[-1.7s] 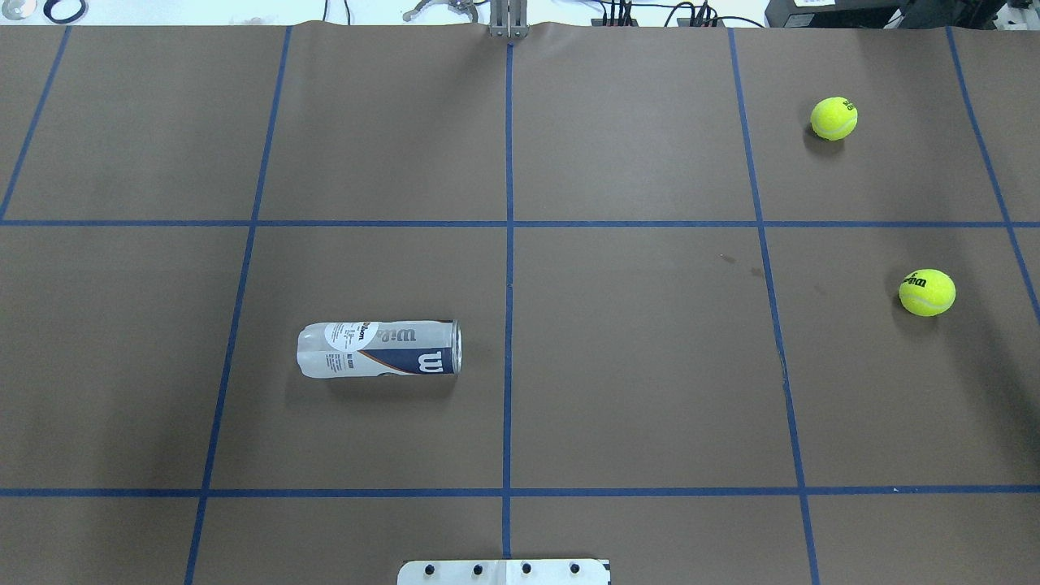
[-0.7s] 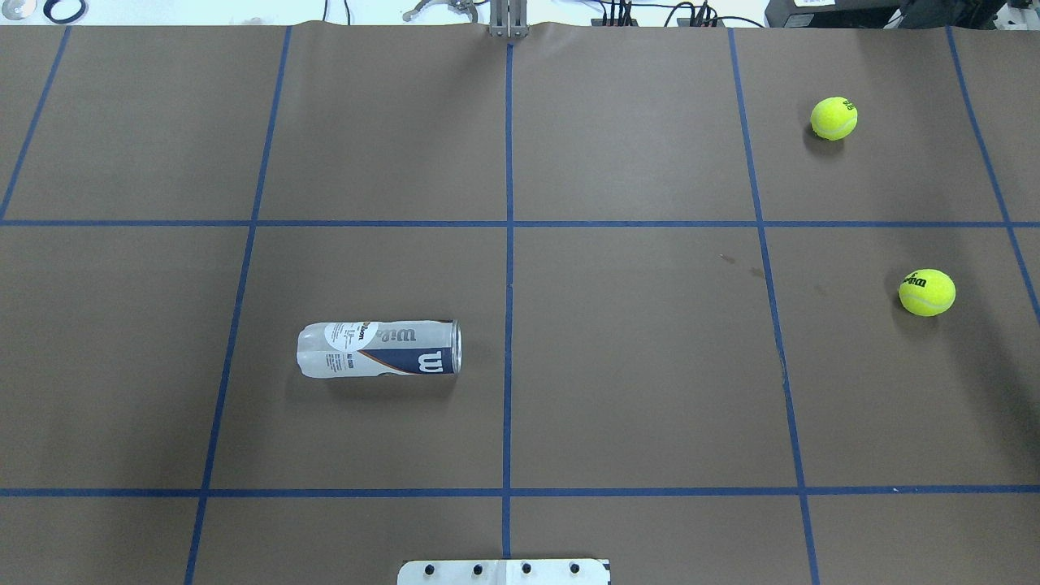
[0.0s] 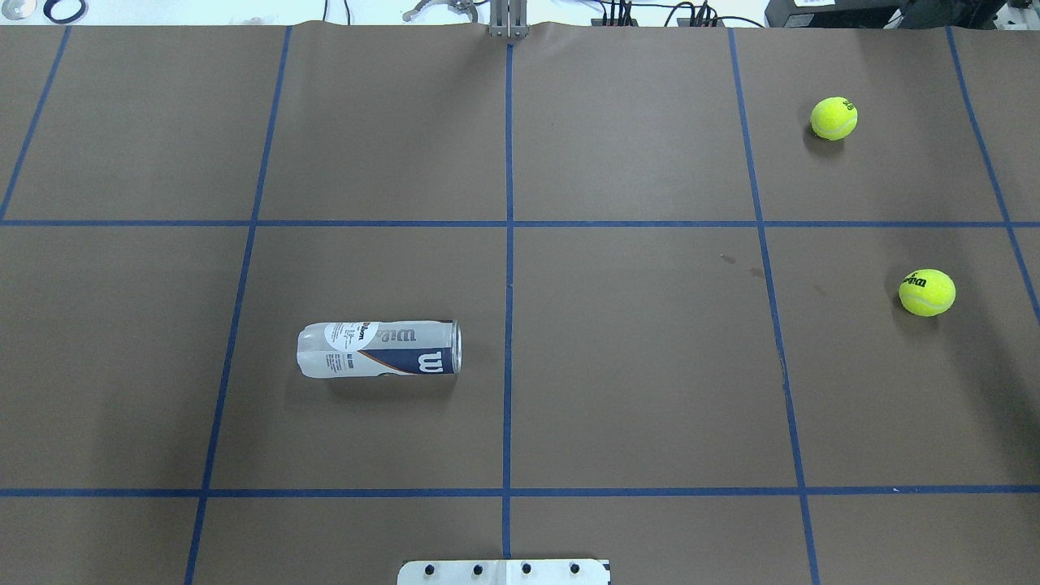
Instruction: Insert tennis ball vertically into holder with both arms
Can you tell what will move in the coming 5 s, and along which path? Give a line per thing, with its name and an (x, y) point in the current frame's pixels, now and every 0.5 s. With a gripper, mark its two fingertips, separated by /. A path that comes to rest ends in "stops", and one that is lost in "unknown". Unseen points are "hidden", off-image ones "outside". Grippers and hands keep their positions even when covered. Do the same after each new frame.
robot's left gripper: outside outside (66, 148)/(99, 184) (229, 176)/(250, 218) (330, 201)/(353, 253) (389, 241)/(411, 299) (422, 269)/(441, 329) (447, 273)/(456, 336) (454, 289)/(455, 352) (457, 305)/(453, 367) (455, 310)/(451, 371)

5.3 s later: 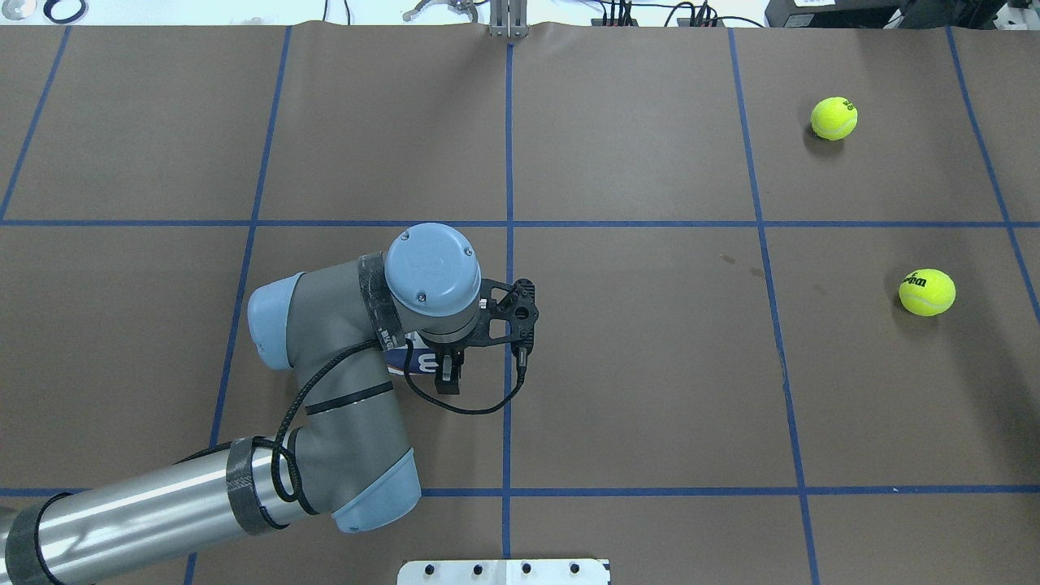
Wilson tennis ball can: (379, 349) (379, 349) (379, 349) (373, 345) (371, 345) (372, 340) (384, 328) (440, 302) (515, 268) (526, 250) (530, 255)
robot's left gripper: (454, 313)/(450, 374) (462, 315)/(458, 374) (461, 313)/(457, 372) (455, 311)/(451, 371) (455, 315)/(451, 372) (459, 316)/(456, 366) (477, 277)/(476, 333) (523, 236)/(539, 294) (544, 194)/(573, 245) (526, 183)/(561, 231) (519, 197)/(555, 243)

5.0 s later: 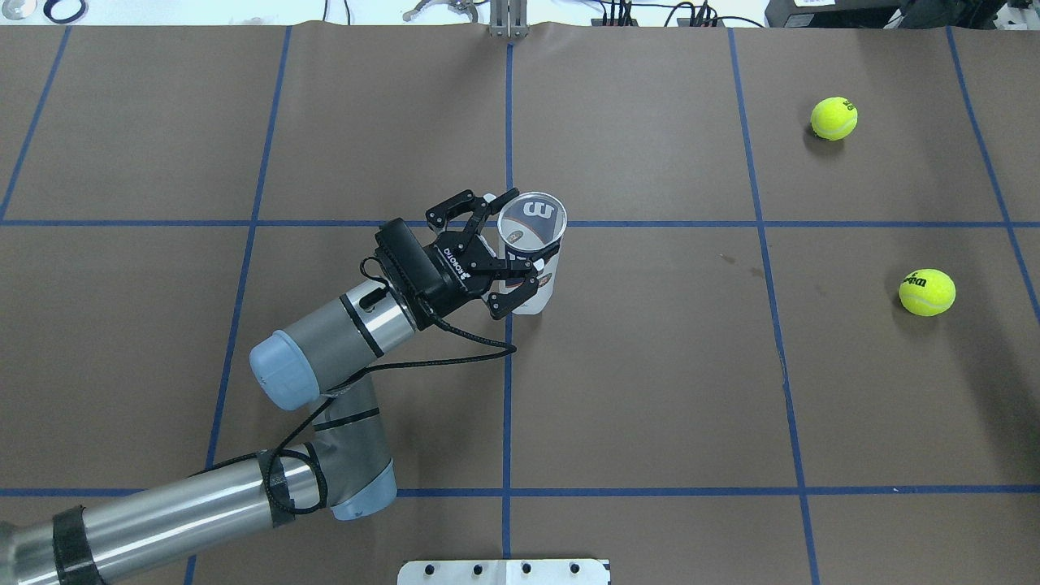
Wilson tennis ball can: (530, 255) (524, 257) (518, 258) (517, 260) stops
yellow tennis ball: (926, 292) (926, 292) (926, 292) (926, 292) (926, 292) (926, 292) (926, 292) (924, 292) (900, 278) (804, 229) (684, 197)
robot's left gripper: (519, 197)/(555, 243) (512, 200)/(548, 246) (504, 204)/(539, 251) (502, 208)/(537, 254) stops
robot's right gripper: outside outside (1023, 233)/outside (1013, 236)/outside (940, 256)/(990, 248) (909, 280)/(961, 270) (901, 291)/(953, 280) (894, 291)/(941, 281) (882, 282)/(918, 275) (789, 220)/(826, 225) (662, 179)/(703, 197)

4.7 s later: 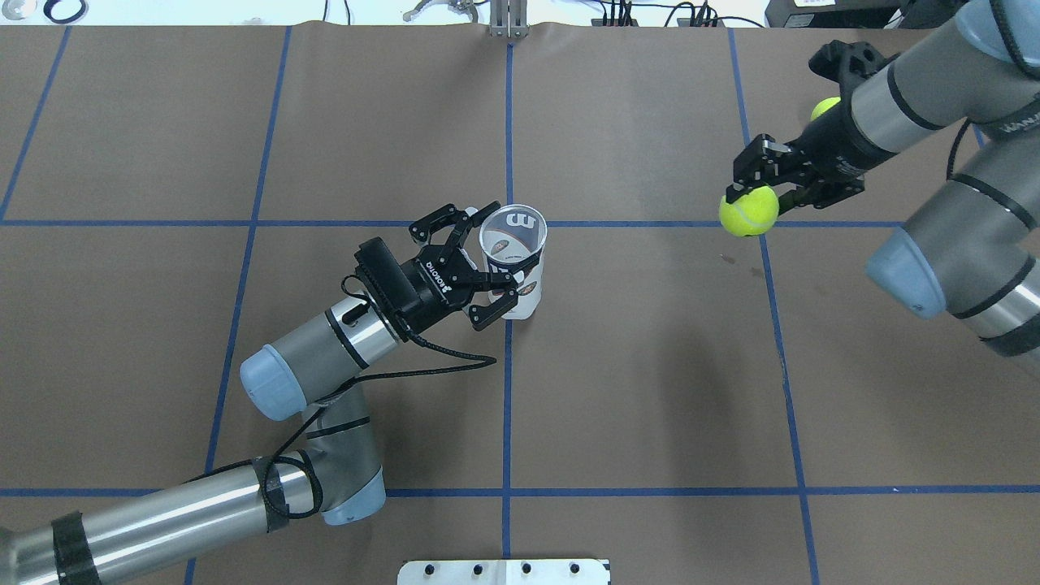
yellow tennis ball: (748, 210) (637, 187) (582, 196) (536, 209) (504, 227) (507, 253) (509, 279) (510, 294) stops
robot's right gripper: (731, 200)/(770, 212) (614, 170)/(657, 191) (514, 179)/(562, 203) (483, 197)/(532, 219) (482, 204)/(530, 226) (475, 200)/(540, 229) (474, 199)/(545, 230) (594, 165)/(659, 195) (771, 115)/(833, 127) (810, 90)/(870, 98) (798, 104)/(854, 115)

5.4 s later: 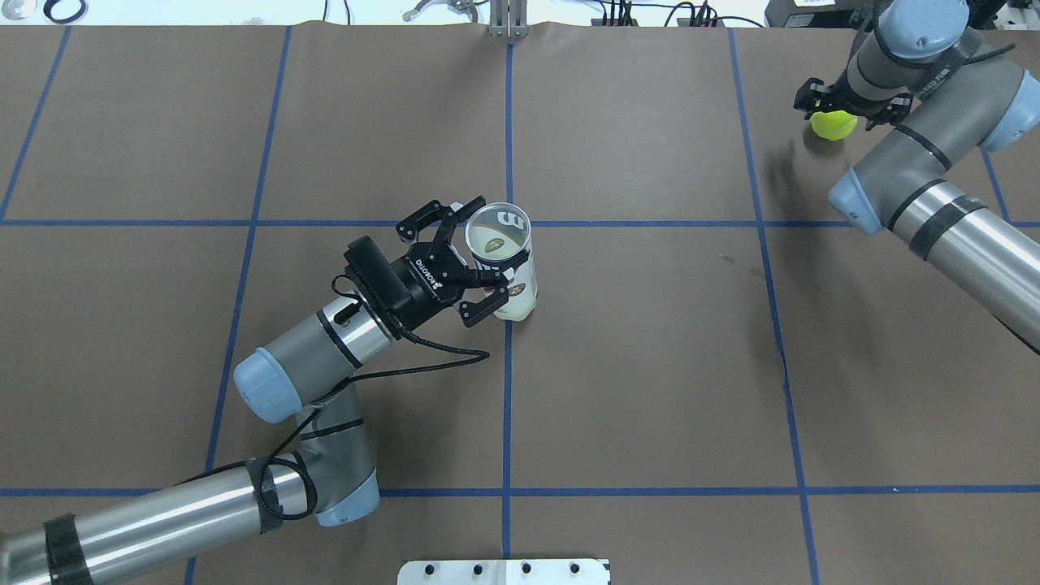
yellow tennis ball: (834, 119) (834, 119) (839, 119) (799, 106) (734, 132) (659, 171) (581, 190) (536, 212) (505, 236) (505, 246) (505, 257)
robot's right gripper: (802, 116)/(857, 126) (812, 119)/(853, 126) (813, 110)/(848, 116) (788, 88)/(824, 98) (709, 123)/(748, 142) (633, 160)/(672, 185) (554, 173)/(596, 202) (500, 208)/(543, 237) (481, 218)/(524, 246) (475, 211)/(517, 238) (468, 199)/(533, 241)

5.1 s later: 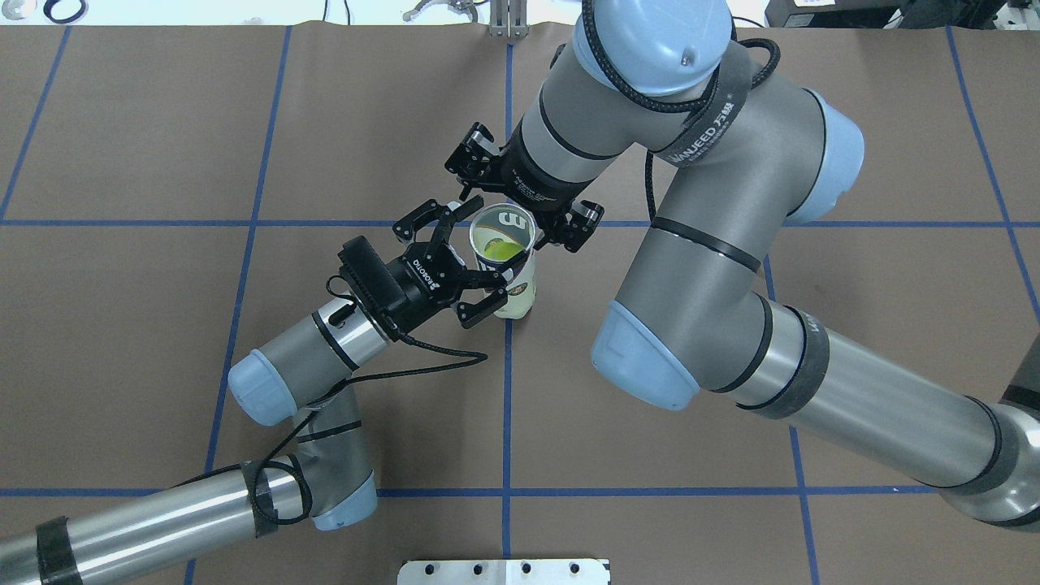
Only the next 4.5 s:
robot's left gripper: (484, 202)/(524, 252) (482, 194)/(526, 248) (436, 192)/(482, 250) (329, 124)/(381, 166) (196, 68)/(253, 91) (56, 44)/(117, 61) outside outside outside outside
robot's right gripper: (467, 198)/(534, 241) (471, 190)/(539, 235) (554, 166)/(619, 211) (701, 152)/(766, 183) (794, 127)/(860, 148) (856, 120)/(923, 132) (937, 125)/(1006, 130) (998, 143)/outside outside outside

